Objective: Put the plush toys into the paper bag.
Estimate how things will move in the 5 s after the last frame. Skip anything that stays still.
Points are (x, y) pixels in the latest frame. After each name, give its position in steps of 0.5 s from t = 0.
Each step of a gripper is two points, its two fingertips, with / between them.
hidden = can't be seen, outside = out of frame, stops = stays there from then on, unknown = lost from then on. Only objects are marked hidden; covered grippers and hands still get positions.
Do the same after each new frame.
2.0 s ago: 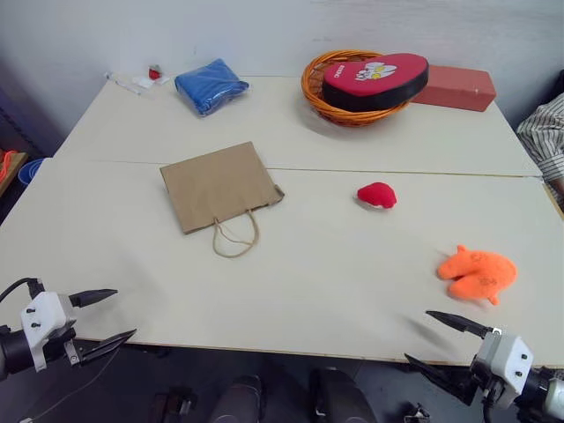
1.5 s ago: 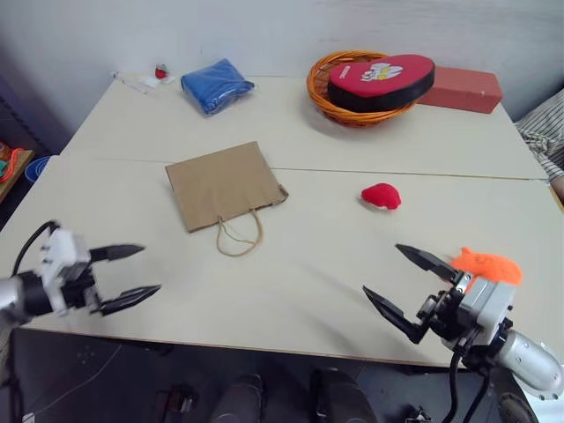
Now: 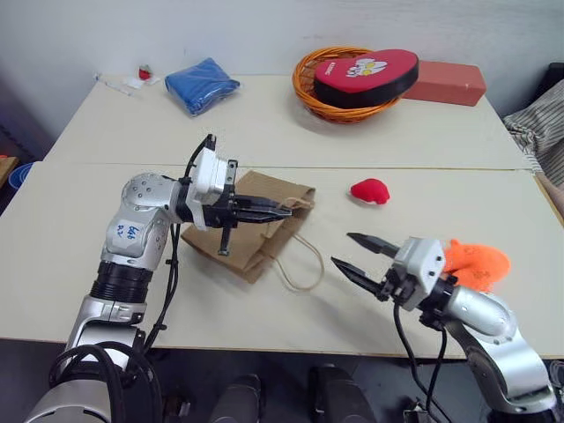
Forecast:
brown paper bag: (249, 225) (255, 227) (261, 230) (260, 229) (261, 232) (262, 236) (262, 238) (261, 238) (256, 237) (256, 234) (260, 234)
orange plush toy: (471, 267) (471, 267) (471, 267) (473, 268) (475, 269) (476, 269) (476, 269) (474, 269) (451, 257) (376, 218) (302, 233)
left gripper: (291, 211)/(293, 214) (299, 211)/(301, 215) (307, 212)/(308, 216) (290, 176)/(291, 179) (286, 175)/(286, 179) (294, 195)/(295, 199) (298, 204)/(299, 208) (298, 205)/(298, 209) (298, 202)/(299, 206) (301, 201)/(302, 204) (310, 197)/(312, 200)
right gripper: (346, 234)/(330, 257) (310, 242)/(301, 256) (274, 251)/(272, 255) (271, 253)/(270, 256) (295, 242)/(289, 254) (401, 251)/(374, 277) (519, 286)/(472, 317) (519, 269)/(485, 303) (465, 246)/(451, 274) (390, 214)/(388, 226) (310, 220)/(308, 231)

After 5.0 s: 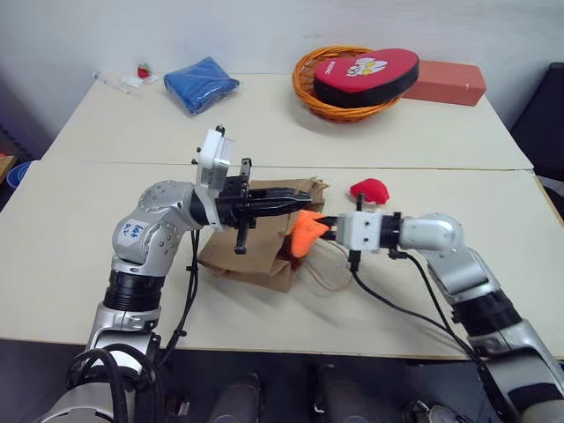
brown paper bag: (260, 234) (254, 236) (255, 241) (254, 242) (252, 242) (249, 242) (243, 242) (238, 240) (238, 246) (243, 247) (244, 245)
orange plush toy: (302, 233) (277, 247) (284, 250) (283, 251) (278, 252) (273, 253) (264, 254) hidden hidden hidden hidden
red plush toy: (370, 191) (363, 189) (367, 190) (368, 190) (367, 190) (344, 204) (305, 226) hidden hidden (274, 229) (272, 223)
left gripper: (310, 197)/(312, 200) (313, 196)/(315, 199) (302, 201)/(303, 204) (300, 203)/(301, 207) (300, 201)/(301, 204) (299, 202)/(300, 205) (296, 205)/(296, 208) (300, 212)/(300, 215) (301, 210)/(302, 214) (295, 208)/(296, 212) (280, 187)/(281, 190)
right gripper: (310, 220)/(308, 231) (278, 229)/(277, 241) (311, 219)/(311, 260) (359, 197)/(349, 238) (391, 172)/(369, 202) (357, 186)/(342, 208) (311, 218)/(306, 231) (265, 222)/(264, 231) (275, 204)/(267, 234) (330, 236)/(325, 246) (324, 248)/(323, 251)

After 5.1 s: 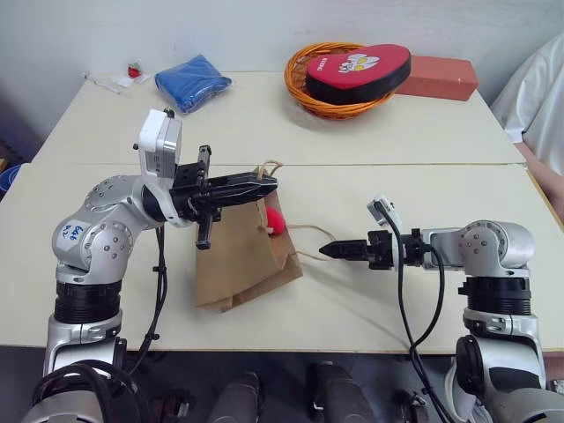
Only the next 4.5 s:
brown paper bag: (244, 245) (244, 245) (273, 223) (300, 201) (303, 203) (307, 203) (311, 203) (301, 197) (303, 199) (287, 234)
orange plush toy: hidden hidden (289, 223) (300, 207) (303, 209) (304, 208) (306, 207) (297, 202) (297, 199) hidden
red plush toy: (271, 221) (271, 221) (287, 187) (308, 169) (314, 173) (317, 173) (320, 174) (315, 174) (316, 175) (324, 214)
left gripper: (277, 182)/(278, 185) (277, 185)/(278, 189) (272, 161)/(273, 166) (270, 134)/(273, 142) (264, 136)/(276, 165) (270, 176)/(288, 210) (276, 216)/(300, 255) (283, 207)/(312, 242) (279, 214)/(286, 221) (245, 209)/(247, 212)
right gripper: (320, 249)/(319, 251) (310, 226)/(309, 229) (341, 153)/(340, 155) (344, 125)/(343, 128) (360, 148)/(357, 152) (336, 195)/(334, 199) (313, 242)/(311, 245) (290, 241)/(288, 244) (295, 246)/(293, 249) (389, 256)/(387, 257)

